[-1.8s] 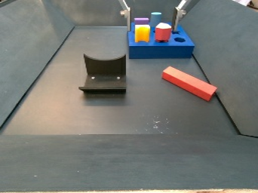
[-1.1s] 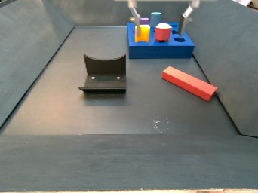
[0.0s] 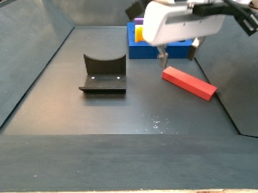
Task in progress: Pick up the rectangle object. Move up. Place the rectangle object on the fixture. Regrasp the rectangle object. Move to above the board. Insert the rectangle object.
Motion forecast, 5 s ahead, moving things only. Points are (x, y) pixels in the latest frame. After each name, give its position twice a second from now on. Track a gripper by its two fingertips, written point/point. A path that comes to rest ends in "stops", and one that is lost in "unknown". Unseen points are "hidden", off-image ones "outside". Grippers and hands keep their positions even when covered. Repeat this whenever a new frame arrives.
red rectangular block: (189, 83) (189, 83) (189, 83) (189, 83) (188, 82) (187, 82) (188, 79) (189, 76) (192, 65) (195, 54) (199, 40)
gripper: (164, 66)/(187, 60) (172, 83)/(187, 71) (181, 90)/(190, 77) (184, 94)/(193, 80) (184, 93)/(192, 79) (185, 87)/(189, 81) (185, 84)/(189, 78) (186, 81)/(191, 75) (189, 70)/(194, 65) (191, 61)/(195, 55) (196, 46)/(201, 41)

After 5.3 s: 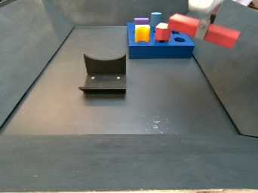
red rectangular block: (204, 31) (200, 14) (190, 7) (180, 0) (164, 2) (151, 9) (140, 15) (128, 17) (116, 19) (107, 19) (106, 30)
gripper: (200, 36)/(204, 31) (194, 18)/(202, 15) (177, 1)/(188, 1) outside outside (140, 9)/(155, 10) (130, 14)/(146, 14) (119, 16)/(135, 16) (108, 17)/(123, 17) (99, 17)/(115, 17) (98, 31)/(113, 30)

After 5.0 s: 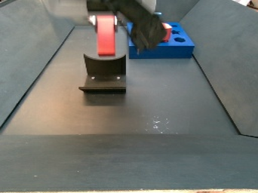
red rectangular block: (106, 30) (106, 53) (104, 61) stops
gripper: (98, 31)/(113, 30) (98, 54)/(111, 53) (98, 65)/(110, 64) (88, 58)/(117, 58) (84, 38)/(116, 39) (80, 11)/(114, 11) outside outside outside outside outside

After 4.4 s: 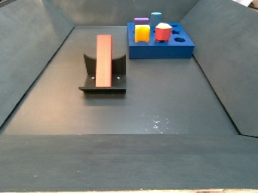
red rectangular block: (104, 61) (104, 61) (104, 61) (104, 61) (104, 61) (104, 60) (106, 51) (109, 33) (111, 16) (114, 1) hidden
gripper: outside outside outside (85, 3)/outside (88, 29)/(119, 26) (91, 49)/(119, 46) (99, 38)/(112, 37) (100, 12)/(114, 10) outside outside outside

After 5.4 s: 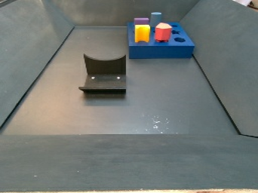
red rectangular block: hidden hidden hidden hidden (147, 0) (147, 1) (146, 1) (145, 2) (142, 2) (138, 5) (139, 8)

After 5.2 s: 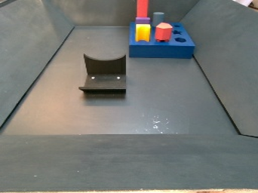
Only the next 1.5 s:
red rectangular block: (142, 8) (144, 10) (143, 11) (139, 15)

